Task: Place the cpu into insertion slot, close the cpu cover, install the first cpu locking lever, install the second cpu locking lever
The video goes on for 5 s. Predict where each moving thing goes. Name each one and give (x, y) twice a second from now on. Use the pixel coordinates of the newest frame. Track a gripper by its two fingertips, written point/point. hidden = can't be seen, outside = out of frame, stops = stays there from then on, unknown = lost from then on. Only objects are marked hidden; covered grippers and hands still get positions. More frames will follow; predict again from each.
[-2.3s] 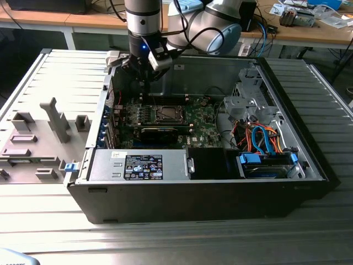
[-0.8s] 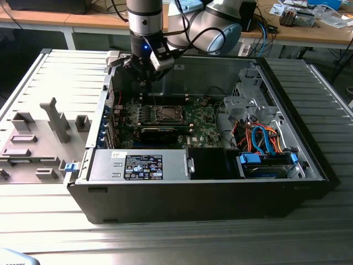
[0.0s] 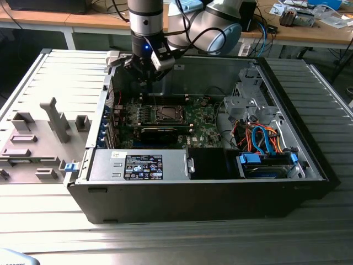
metal CPU locking lever: (154, 99) (154, 99) (155, 99) (155, 99) (155, 99) (155, 99) (156, 99) (156, 98) (157, 98) (160, 99) (163, 99)

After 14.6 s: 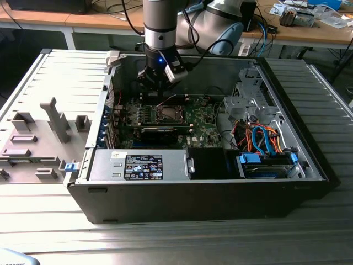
gripper: (161, 100)/(161, 100) (163, 101)/(162, 101) (163, 101)/(163, 101) (164, 101)/(164, 101) (165, 102)/(164, 102) (166, 102)/(165, 102) (167, 103)/(167, 103) (167, 104)/(167, 104) (169, 104)/(169, 104) stops

